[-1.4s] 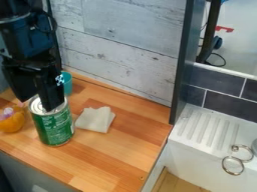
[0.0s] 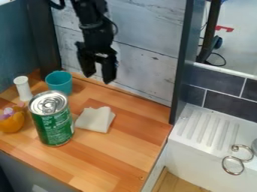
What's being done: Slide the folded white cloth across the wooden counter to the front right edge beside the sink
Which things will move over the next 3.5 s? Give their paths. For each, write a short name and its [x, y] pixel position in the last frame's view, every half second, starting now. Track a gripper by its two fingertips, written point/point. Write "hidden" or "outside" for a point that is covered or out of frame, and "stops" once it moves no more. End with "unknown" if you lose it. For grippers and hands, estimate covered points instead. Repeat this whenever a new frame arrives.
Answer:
folded white cloth: [96, 119] [96, 119] [96, 119] [101, 117] [106, 114] [128, 123] [137, 148] [130, 162]
black robot gripper: [89, 77]/[106, 83] [96, 100]/[115, 109] [92, 110]/[112, 119] [95, 113]/[114, 120] [97, 117]/[116, 121] [118, 128]/[138, 131] [126, 153]/[150, 156] [118, 167]/[144, 172]

